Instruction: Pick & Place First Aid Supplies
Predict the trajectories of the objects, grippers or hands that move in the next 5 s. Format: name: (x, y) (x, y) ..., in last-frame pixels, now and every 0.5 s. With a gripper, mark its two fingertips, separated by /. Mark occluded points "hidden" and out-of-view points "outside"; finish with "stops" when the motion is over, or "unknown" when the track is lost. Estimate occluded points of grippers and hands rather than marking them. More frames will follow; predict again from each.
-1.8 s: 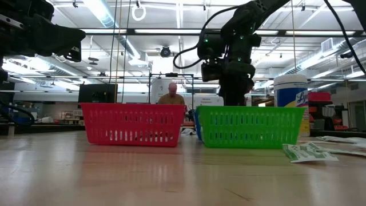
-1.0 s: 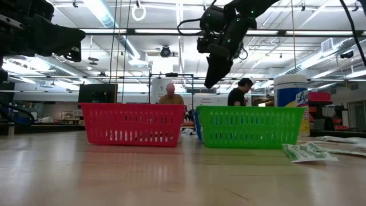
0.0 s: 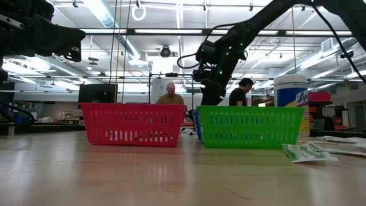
robot's right gripper: (201, 112)/(206, 113) (204, 125)/(205, 124) (205, 132)/(204, 129) (207, 136)/(207, 134) (209, 135)/(211, 134) (209, 135)/(211, 134) (211, 134)/(212, 133) (208, 110)/(209, 111) (215, 101)/(213, 104) (214, 98)/(213, 102) (215, 97)/(213, 103)

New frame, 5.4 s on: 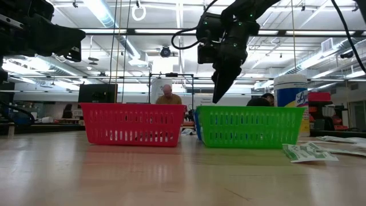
robot's right gripper: (217, 97)/(216, 102) (221, 101)/(225, 103) (227, 114)/(232, 115) (229, 125)/(234, 126) (232, 131)/(237, 131) (230, 131)/(237, 131) (236, 138)/(242, 138) (236, 139)/(240, 138) (236, 139)/(240, 139) (232, 128)/(235, 128) (222, 102)/(224, 105)

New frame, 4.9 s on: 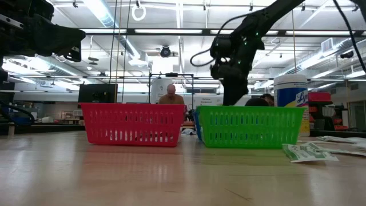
small pale first aid packet: hidden (216, 90) (214, 98) (214, 102) hidden hidden hidden hidden hidden hidden hidden
robot's right gripper: (224, 107)/(227, 110) (215, 90)/(215, 94) (206, 92)/(205, 95) (214, 104)/(214, 105) (221, 106)/(220, 109) (219, 92)/(219, 99) (202, 76)/(207, 82) (195, 82)/(202, 88) (191, 105)/(199, 108) (194, 114)/(203, 117) (196, 118)/(205, 122)

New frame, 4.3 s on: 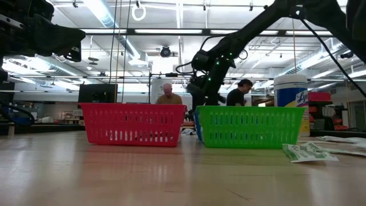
robot's right gripper: (193, 114)/(202, 116) (193, 115)/(203, 120) (195, 120)/(203, 122) (195, 124)/(202, 126) (195, 124)/(204, 127) (194, 110)/(204, 113) (195, 116)/(205, 119) (195, 123)/(204, 125) (191, 118)/(199, 121) (198, 122)/(202, 124) (201, 123)/(200, 123)

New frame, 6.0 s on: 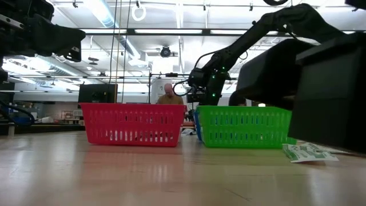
small white and blue packet: (189, 132) (189, 132) (189, 132) (189, 132) (189, 132) (193, 129) (198, 104) (202, 87) (209, 84) (212, 84) (227, 95)
robot's right gripper: (200, 132)/(199, 130) (198, 131)/(197, 130) (200, 131)/(199, 131) (198, 133)/(198, 132) (199, 133)/(199, 133) (203, 127)/(203, 127) (202, 103)/(202, 103) (206, 87)/(206, 87) (218, 85)/(218, 85) (220, 85)/(220, 85) (240, 98)/(240, 98)

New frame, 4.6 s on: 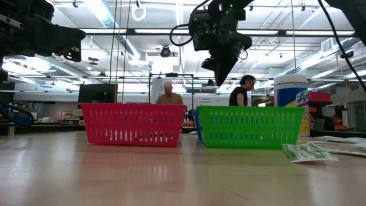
small white and blue packet: (213, 84) (230, 97) hidden hidden hidden hidden hidden hidden hidden hidden hidden
robot's right gripper: (221, 85)/(221, 85) (242, 98)/(242, 98) (231, 95)/(230, 95) (226, 94)/(222, 95) (199, 74)/(200, 75) (185, 77)/(193, 79) (182, 104)/(193, 105) (184, 118)/(195, 119) (191, 119)/(196, 119) (195, 120)/(193, 118) (197, 121)/(196, 119)

